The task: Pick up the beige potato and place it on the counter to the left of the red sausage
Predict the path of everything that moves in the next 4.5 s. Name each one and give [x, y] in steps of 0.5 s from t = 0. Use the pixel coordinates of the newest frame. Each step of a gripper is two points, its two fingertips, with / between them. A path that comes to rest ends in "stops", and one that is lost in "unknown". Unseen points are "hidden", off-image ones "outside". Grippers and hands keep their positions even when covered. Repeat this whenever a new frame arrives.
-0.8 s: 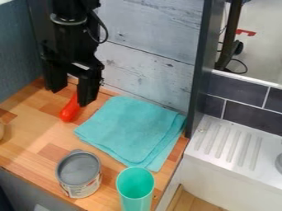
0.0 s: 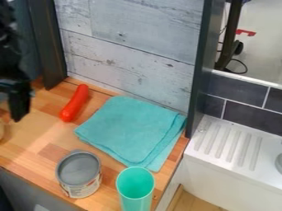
beige potato: [0, 130] [0, 130] [0, 130] [0, 131] hidden hidden [22, 92] [42, 92] [45, 98] [44, 99]
black robot gripper: [0, 107]/[18, 120] [0, 115]/[9, 122] [0, 123]/[0, 124] [0, 136]/[4, 131] [0, 139]/[2, 135] [2, 116]/[15, 110] [14, 102]/[33, 95] [34, 102]/[52, 95] [37, 108]/[55, 101] [35, 111]/[58, 103]

